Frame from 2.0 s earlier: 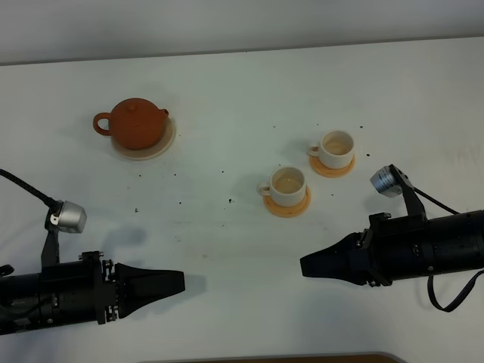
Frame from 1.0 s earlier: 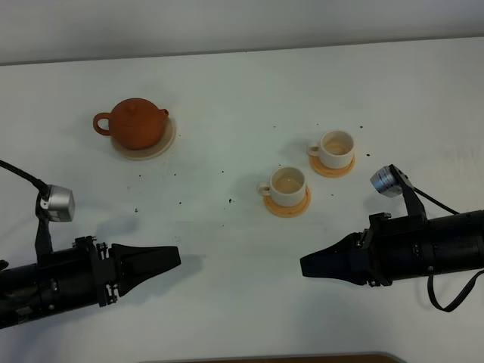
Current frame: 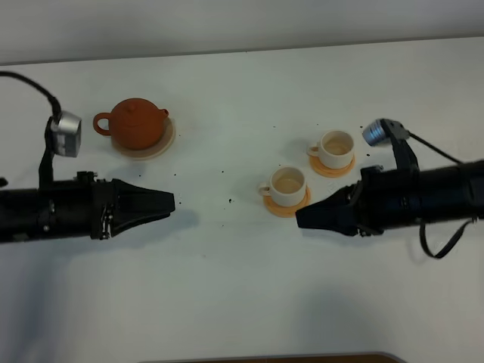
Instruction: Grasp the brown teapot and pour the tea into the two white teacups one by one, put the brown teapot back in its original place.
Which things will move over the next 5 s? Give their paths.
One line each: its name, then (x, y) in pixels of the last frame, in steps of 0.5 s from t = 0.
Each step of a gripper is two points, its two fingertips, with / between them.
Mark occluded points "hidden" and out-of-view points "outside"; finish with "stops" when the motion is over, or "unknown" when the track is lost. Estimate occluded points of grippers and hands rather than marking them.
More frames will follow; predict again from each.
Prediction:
left gripper: (173, 195)/(174, 210) (158, 189)/(155, 204) (141, 168)/(135, 182) (140, 169)/(134, 183) (130, 163)/(118, 177) (118, 126)/(118, 150) (111, 125)/(87, 150) (97, 110)/(66, 131) (103, 101)/(71, 116) (114, 107)/(85, 118) (114, 98)/(98, 112)
right gripper: (296, 212)/(299, 226) (376, 179)/(385, 197) (434, 234)/(445, 253) outside outside outside outside outside outside outside outside

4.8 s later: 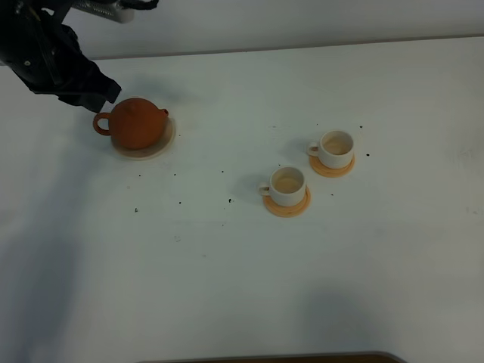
left gripper: (118, 92)/(99, 108) (108, 105)/(97, 117) (99, 110)/(83, 126) (97, 112)/(83, 132) (93, 120)/(79, 139) (101, 130)/(87, 146) (108, 141)/(92, 153) (110, 151)/(96, 158) (109, 150)/(99, 156) (116, 144)/(103, 156) (112, 117)/(97, 135)

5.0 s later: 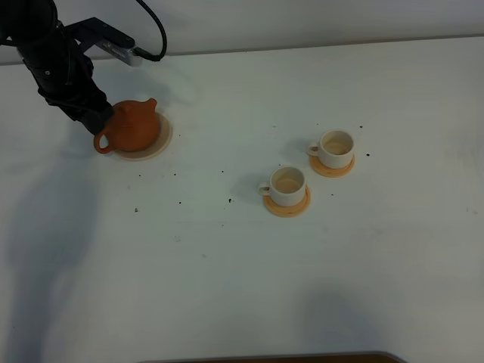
left gripper: (111, 115)/(96, 133) (124, 117)/(108, 135) (126, 114)/(110, 131) (122, 120)/(105, 137) (120, 126)/(102, 142) (119, 126)/(101, 142) (121, 130)/(103, 145) (123, 133)/(105, 148) stops

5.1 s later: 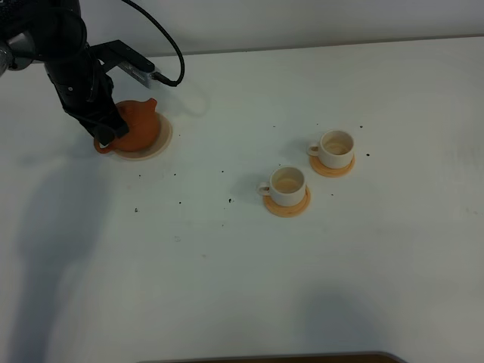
brown teapot: (130, 126) (134, 125) (137, 124) (144, 111) (197, 99) (253, 101) (283, 103) (291, 106) (298, 107) (299, 105) (303, 102)
left gripper: (120, 134)/(105, 144) (121, 135)/(109, 144) (121, 135)/(110, 142) (124, 122)/(115, 129) (168, 105)/(157, 116) (223, 99)/(214, 108) (255, 93)/(248, 101) (264, 92)/(257, 100) (272, 89)/(265, 97) (276, 83)/(269, 91) (283, 79)/(276, 86)

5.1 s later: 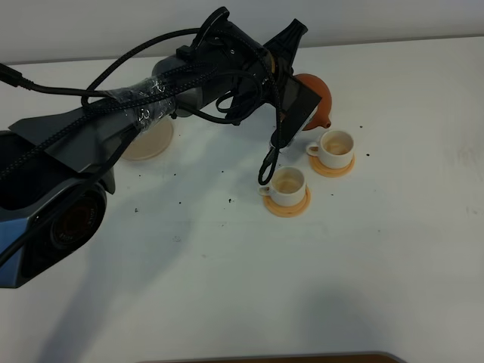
brown teapot: (304, 101) (305, 100) (310, 101) (315, 100) (320, 99) (325, 93) (327, 91) (328, 89) (332, 90) stops
left gripper: (284, 78)/(278, 85) (288, 75)/(281, 81) (295, 74)/(288, 80) (303, 72)/(296, 78) (309, 71)/(302, 75) (314, 66)/(307, 70) (317, 63)/(311, 68) (320, 61)/(314, 66) (325, 62)/(318, 67) stops

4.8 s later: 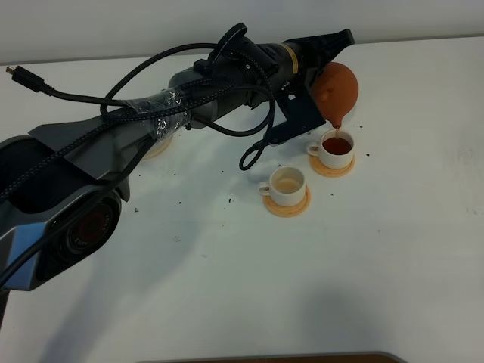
brown teapot: (332, 91) (334, 94) (328, 95) (315, 99) (287, 112) (260, 125) (267, 137) (251, 125) (217, 134) (207, 153) (230, 147)
left gripper: (326, 63)/(319, 67) (325, 65)/(319, 70) (314, 68)/(308, 74) (297, 77)/(290, 83) (265, 101)/(257, 108) (235, 124)/(226, 133) (243, 135)/(234, 144) (225, 123)/(215, 132) (181, 130)/(171, 139) (175, 139)/(165, 149) (203, 127)/(195, 136)

